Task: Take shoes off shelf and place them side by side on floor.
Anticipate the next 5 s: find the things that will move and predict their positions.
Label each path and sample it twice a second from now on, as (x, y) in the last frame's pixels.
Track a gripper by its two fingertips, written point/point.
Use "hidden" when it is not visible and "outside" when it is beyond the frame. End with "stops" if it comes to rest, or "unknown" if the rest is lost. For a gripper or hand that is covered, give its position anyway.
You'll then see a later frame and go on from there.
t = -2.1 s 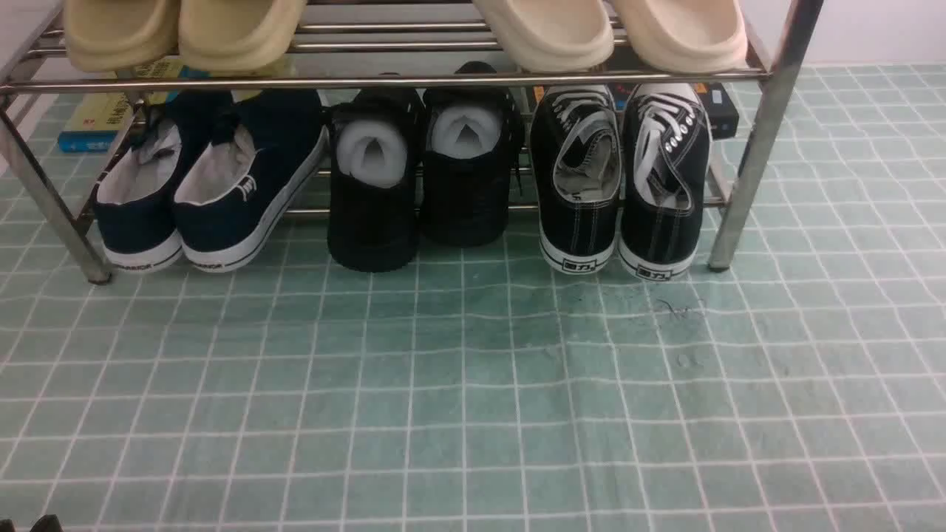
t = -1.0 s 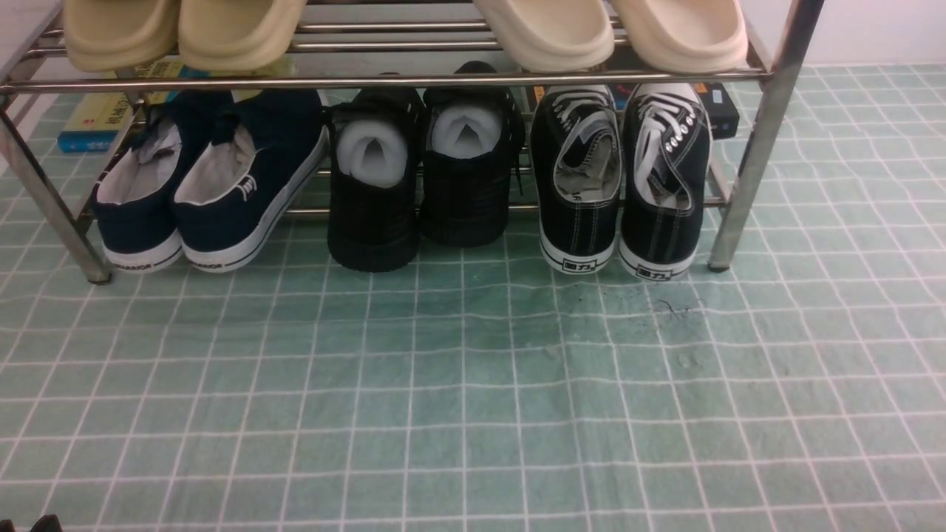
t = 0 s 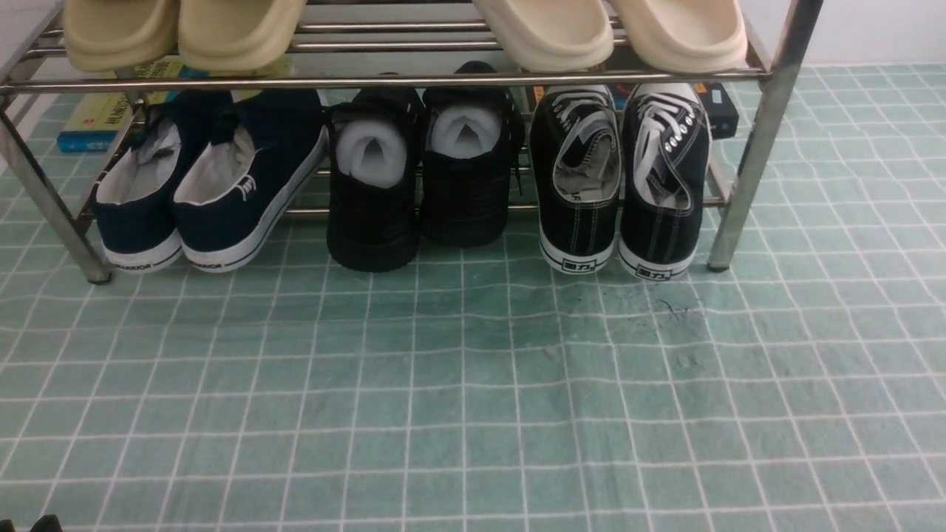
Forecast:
black canvas sneaker with white laces: (576, 177) (576, 177) (576, 177) (576, 177) (589, 173) (592, 198) (567, 271) (542, 344) (536, 372) (535, 381) (535, 381)
black canvas sneaker with white laces: (664, 180) (664, 180) (664, 180) (664, 180) (667, 181) (670, 182) (670, 182) (670, 182) (670, 182) (670, 182) (696, 208)
robot's right gripper: outside (623, 348)/(625, 348) (559, 183)/(582, 176) (527, 199)/(566, 185) (558, 214)/(560, 213) (552, 185)/(554, 185) (578, 421)/(582, 419) (512, 408)/(517, 407) (488, 429)/(540, 407) (677, 221)/(679, 220) (631, 204)/(676, 192)

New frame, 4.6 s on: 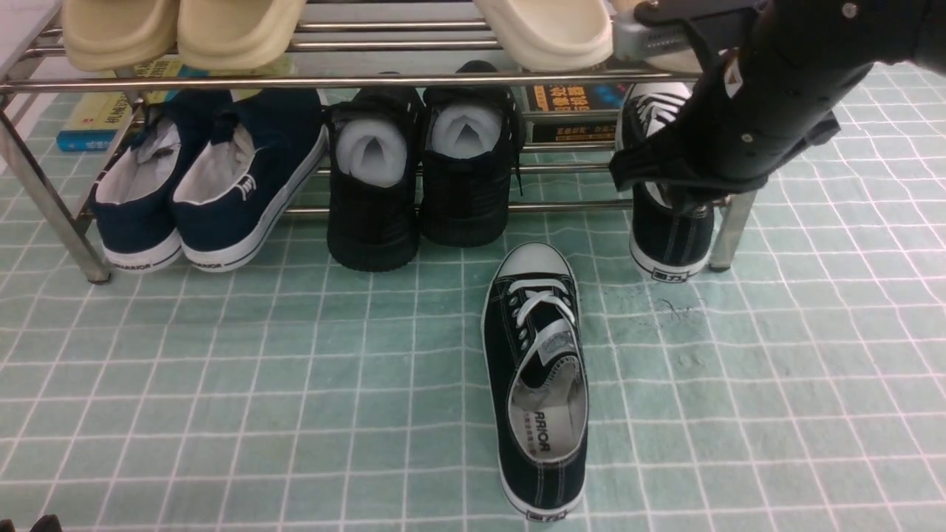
black canvas sneaker with white laces: (670, 182) (703, 214) (736, 246) (751, 285) (692, 341) (641, 357) stops
robot's right gripper: (673, 204)/(679, 203) (625, 216)/(669, 203) (700, 252)/(703, 251) (737, 355)/(741, 354) (672, 390)/(677, 389) (611, 395)/(627, 394) (633, 261)/(660, 253) (895, 317)/(895, 317) (846, 396)/(847, 395) (838, 453)/(839, 452) outside

